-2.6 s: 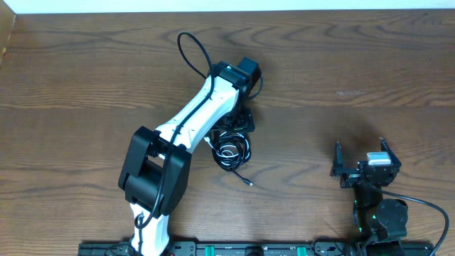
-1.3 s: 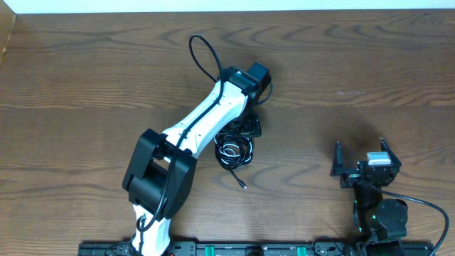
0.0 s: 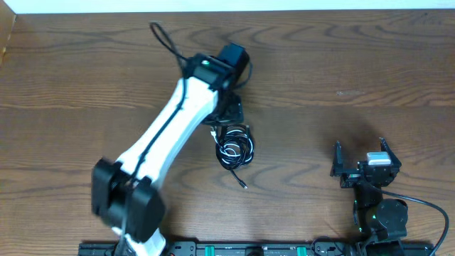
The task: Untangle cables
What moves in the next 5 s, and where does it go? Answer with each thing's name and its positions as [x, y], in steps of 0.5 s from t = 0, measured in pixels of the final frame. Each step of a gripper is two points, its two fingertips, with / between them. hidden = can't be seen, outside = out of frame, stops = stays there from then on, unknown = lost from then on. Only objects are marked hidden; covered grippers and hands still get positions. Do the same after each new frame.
black cable: [234, 148] [234, 148] [234, 148] [233, 145] [233, 140] [232, 134] [235, 135] [233, 134] [234, 135] [236, 135] [239, 137]
white cable: [232, 145] [232, 145] [232, 145] [232, 142] [231, 137] [231, 132] [234, 133] [232, 132] [232, 132] [234, 133] [239, 135]
left gripper: [215, 129]/[230, 129] [223, 147]/[236, 153] [229, 156]/[241, 164] [231, 153]/[242, 161] [230, 148]/[240, 153] [230, 142]/[238, 145] [231, 139]/[239, 140] [232, 141]/[240, 142] [237, 147]/[248, 150] [236, 144]/[245, 146] [234, 142]/[244, 144]

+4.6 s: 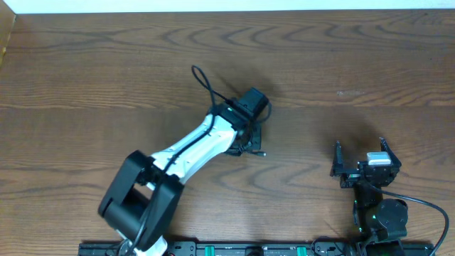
left gripper: [236, 143]/[245, 145] [234, 142]/[244, 144] [234, 142]/[243, 144] [233, 143]/[242, 145] [232, 144]/[241, 145] [232, 144]/[241, 145] [232, 144]/[241, 145] [232, 144]/[241, 145] [229, 143]/[238, 145] [221, 143]/[230, 144] [222, 144]/[230, 143]
right gripper: [338, 141]/[382, 138] [338, 141]/[382, 138] [338, 141]/[382, 138] [338, 141]/[382, 138] [338, 141]/[382, 138] [338, 141]/[382, 138] [338, 141]/[382, 138] [338, 141]/[382, 138] [338, 141]/[382, 138] [338, 141]/[382, 138] [330, 145]/[371, 138]

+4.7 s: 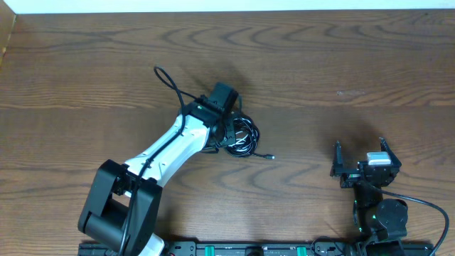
black cable: [242, 137] [242, 137] [242, 137] [242, 137] [242, 137] [242, 137] [241, 137] [246, 137] [262, 143] [262, 146] [258, 149]
white cable: [242, 135] [242, 135] [242, 135] [242, 135] [242, 135] [242, 135] [241, 135] [247, 136] [263, 140] [263, 143] [261, 145]
left gripper: [218, 142]/[227, 144] [227, 144]/[234, 141] [231, 144]/[237, 139] [237, 146]/[241, 139] [249, 150]/[254, 144] [245, 143]/[250, 139] [245, 143]/[250, 140] [248, 139]/[252, 136] [261, 141]/[263, 137] [260, 148]/[263, 144] [256, 152]/[259, 147]
right gripper: [338, 141]/[382, 138] [317, 152]/[354, 139] [306, 150]/[338, 137] [301, 145]/[327, 136] [300, 143]/[308, 139] [303, 142]/[306, 137] [296, 144]/[299, 140] [295, 144]/[298, 140] stops

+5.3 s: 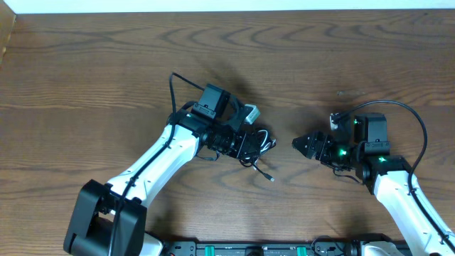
black cable: [256, 149] [263, 158] [264, 160] [264, 160] [266, 160] [267, 159] [267, 156] [267, 153] [267, 149] [267, 145] [267, 145]
white cable: [260, 146] [263, 156] [264, 159] [264, 159] [266, 159] [267, 158] [267, 154] [268, 151] [268, 148] stops
left gripper: [255, 152]/[259, 146] [255, 154]/[261, 146] [256, 154]/[261, 147] [252, 156]/[258, 149] [250, 159]/[255, 150] [250, 158]/[256, 149] [252, 155]/[256, 148] [253, 152]/[256, 145] [253, 148]/[256, 141] [254, 144]/[255, 137] [254, 144]/[255, 137]
right gripper: [292, 144]/[295, 140] [292, 144]/[295, 140] [293, 144]/[295, 140] [299, 147]/[301, 144] [298, 146]/[299, 143] [294, 149]/[296, 146] [291, 155]/[292, 151] [287, 157]/[289, 153] [285, 154]/[286, 150] [282, 151]/[284, 147] [276, 156]/[279, 149]

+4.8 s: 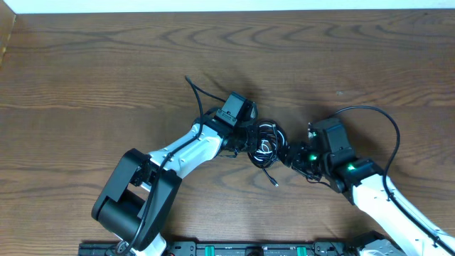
left gripper: [254, 144]/[255, 137] [254, 144]/[255, 137] [253, 144]/[255, 137] [253, 145]/[255, 137] [253, 145]/[255, 137] [253, 145]/[255, 137] [253, 145]/[255, 137] [253, 145]/[255, 137] [253, 146]/[256, 138] [254, 148]/[257, 140] [257, 153]/[261, 144]
right gripper: [278, 154]/[281, 149] [272, 158]/[277, 151] [279, 153]/[284, 145] [283, 150]/[288, 144] [287, 147]/[291, 142] [289, 150]/[292, 146] [289, 156]/[292, 151] [290, 153]/[293, 148] [291, 145]/[294, 139] stops

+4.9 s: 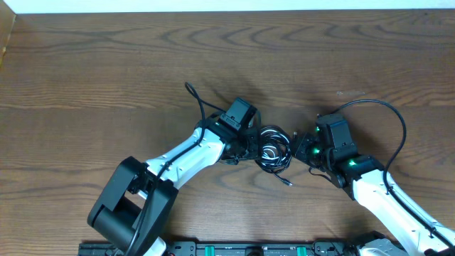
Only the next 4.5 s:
black cable: [273, 150] [274, 150] [275, 152] [273, 158] [273, 158] [273, 158] [271, 161] [270, 161] [270, 161] [267, 165]
white cable: [272, 149] [274, 148] [274, 149] [274, 153] [274, 153] [274, 153] [273, 156] [273, 157] [272, 158] [269, 160]
left gripper: [256, 153]/[259, 143] [260, 155]/[265, 147] [263, 156]/[268, 149] stops
right gripper: [289, 146]/[292, 139] [290, 148]/[293, 140] [287, 153]/[291, 144] [279, 164]/[284, 151] [280, 164]/[285, 151] [281, 164]/[286, 151] [275, 167]/[281, 153] [276, 166]/[281, 152] [276, 166]/[282, 152] [267, 175]/[272, 161]

